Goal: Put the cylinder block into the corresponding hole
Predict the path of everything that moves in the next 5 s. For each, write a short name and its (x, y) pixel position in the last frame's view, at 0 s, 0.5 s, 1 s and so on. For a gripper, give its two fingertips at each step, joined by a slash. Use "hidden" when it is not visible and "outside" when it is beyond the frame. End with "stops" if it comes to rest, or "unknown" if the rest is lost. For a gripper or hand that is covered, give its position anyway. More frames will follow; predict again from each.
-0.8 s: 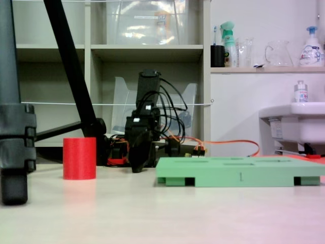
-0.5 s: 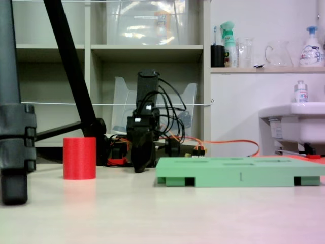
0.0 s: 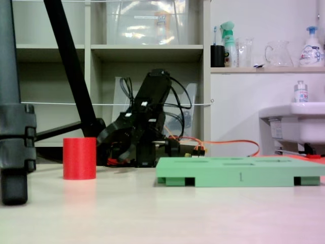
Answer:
red cylinder block: (80, 158) (80, 158) (80, 158) (80, 158) (80, 158) (87, 157) (123, 151) (158, 145) (187, 141) stops
black robot gripper: (95, 151)/(114, 161) (97, 102)/(122, 108) (92, 118)/(117, 124) (86, 135)/(111, 140) (78, 148)/(102, 153) (76, 155)/(101, 160) (110, 148)/(139, 151) (144, 142)/(178, 143) (171, 136)/(208, 137) stops

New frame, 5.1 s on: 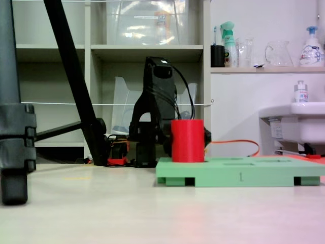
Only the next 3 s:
red cylinder block: (188, 141) (189, 145) (191, 150) (192, 158) stops
black robot gripper: (172, 137)/(209, 137) (174, 142)/(211, 142) (180, 132)/(210, 131) (192, 98)/(204, 97) (173, 123)/(183, 122) (155, 147)/(161, 147) (136, 171)/(140, 171)

